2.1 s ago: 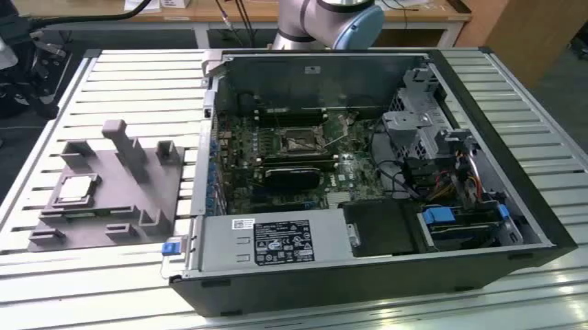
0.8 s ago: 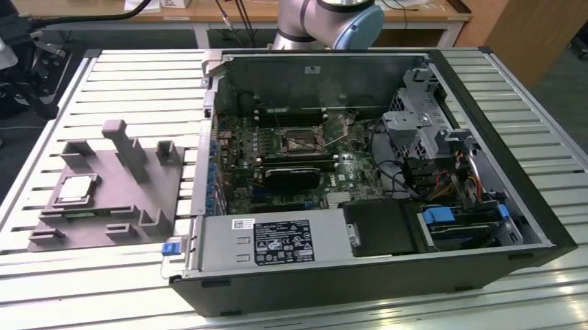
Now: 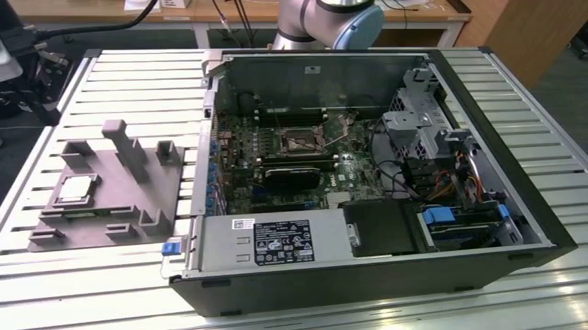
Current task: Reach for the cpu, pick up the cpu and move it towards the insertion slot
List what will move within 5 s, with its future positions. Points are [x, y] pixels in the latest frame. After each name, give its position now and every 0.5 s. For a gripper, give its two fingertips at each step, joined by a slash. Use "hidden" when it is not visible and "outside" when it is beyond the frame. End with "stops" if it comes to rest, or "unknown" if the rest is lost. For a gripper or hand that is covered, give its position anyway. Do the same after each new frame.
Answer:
gripper: [55, 121]/[54, 121] [56, 126]/[56, 126] [57, 131]/[57, 131] [58, 136]/[57, 136] [58, 140]/[58, 140] [57, 145]/[57, 145] [56, 151]/[55, 151] [54, 157]/[54, 157] [54, 163]/[53, 163] [56, 167]/[56, 167] [59, 171]/[59, 171]

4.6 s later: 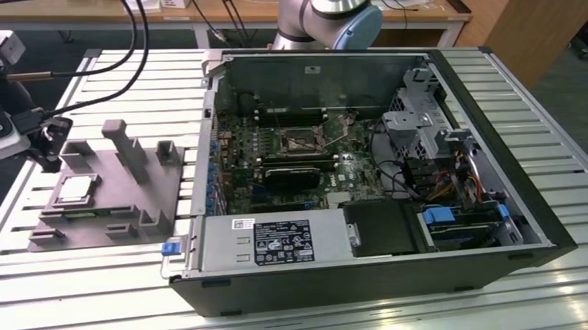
gripper: [57, 168]/[56, 168] [60, 172]/[59, 172] [63, 175]/[62, 175] [66, 178]/[65, 178] [66, 179]/[66, 179] [68, 181]/[67, 181] [71, 183]/[71, 183] [73, 184]/[72, 184] stops

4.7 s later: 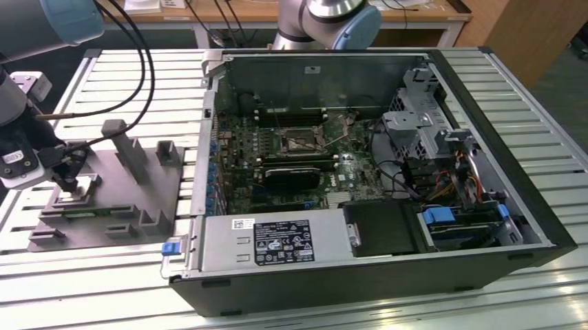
gripper: [73, 187]/[73, 187] [78, 187]/[68, 188] [83, 187]/[62, 187] [88, 186]/[56, 187] [91, 187]/[57, 188] [92, 188]/[60, 189] [94, 189]/[61, 190] [94, 189]/[61, 190] [91, 189]/[65, 190] [91, 189]/[64, 190] [88, 185]/[61, 186]

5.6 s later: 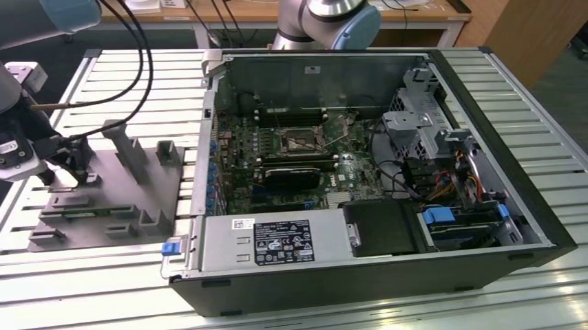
silver square CPU: [65, 181] [61, 177] [56, 172] [51, 167] [45, 160] [40, 154] [31, 146] [21, 136] [11, 125] [4, 114] [2, 108]
gripper: [83, 180]/[56, 181] [80, 176]/[51, 177] [76, 172]/[47, 173] [72, 167]/[42, 168] [67, 161]/[37, 162] [61, 154]/[30, 155] [54, 146]/[21, 147] [46, 136]/[12, 137] [37, 126]/[2, 126] [28, 115]/outside [18, 104]/outside

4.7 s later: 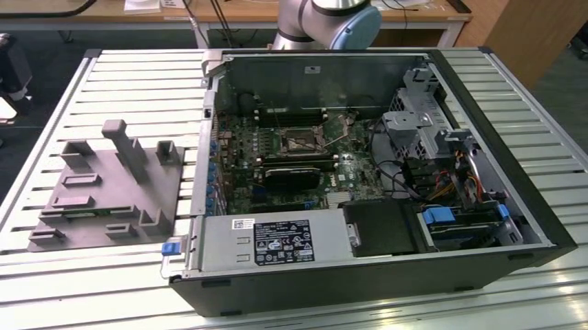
silver square CPU: [1, 110] [2, 107] [3, 104] [5, 101] [11, 99] [25, 98] [39, 97] [55, 97] [71, 96] [88, 95] [105, 95]
gripper: [24, 111]/outside [16, 101]/outside [17, 101]/outside [25, 101]/outside [39, 100]/[1, 101] [52, 100]/[15, 101] [67, 100]/[29, 100] [82, 99]/[45, 100] [97, 99]/[60, 99] [112, 98]/[76, 99] [127, 98]/[91, 98]

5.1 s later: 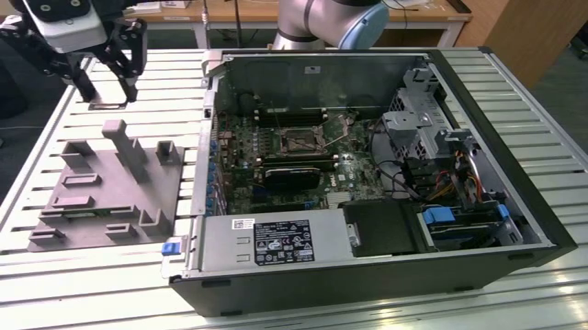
silver square CPU: [108, 94] [122, 94] [138, 93] [157, 93] [173, 93] [189, 92] [204, 92] [218, 91] [233, 91] [251, 90] [268, 90]
gripper: [130, 98]/[94, 98] [145, 97]/[109, 97] [160, 97]/[125, 97] [176, 97]/[141, 96] [192, 96]/[158, 96] [208, 96]/[174, 95] [223, 95]/[189, 95] [238, 95]/[204, 94] [253, 95]/[220, 94] [269, 94]/[236, 93] [285, 94]/[252, 93]

